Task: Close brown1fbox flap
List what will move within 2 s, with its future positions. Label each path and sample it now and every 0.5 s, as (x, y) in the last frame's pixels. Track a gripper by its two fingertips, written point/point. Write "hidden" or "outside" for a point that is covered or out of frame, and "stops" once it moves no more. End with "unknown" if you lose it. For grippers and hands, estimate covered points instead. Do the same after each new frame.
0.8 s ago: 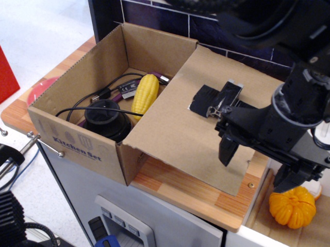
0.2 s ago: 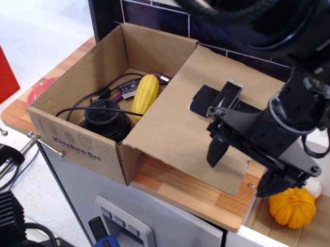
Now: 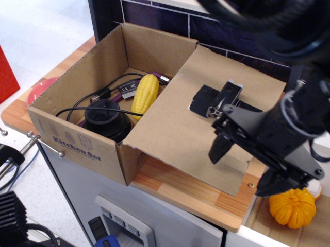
brown cardboard box flap: (205, 117) (205, 117) (206, 114) (207, 100) (169, 72)
black robot gripper: (213, 162)/(259, 195) (211, 165)/(251, 201) (209, 150)/(244, 194) (201, 102)/(234, 158) (111, 38)/(126, 96)

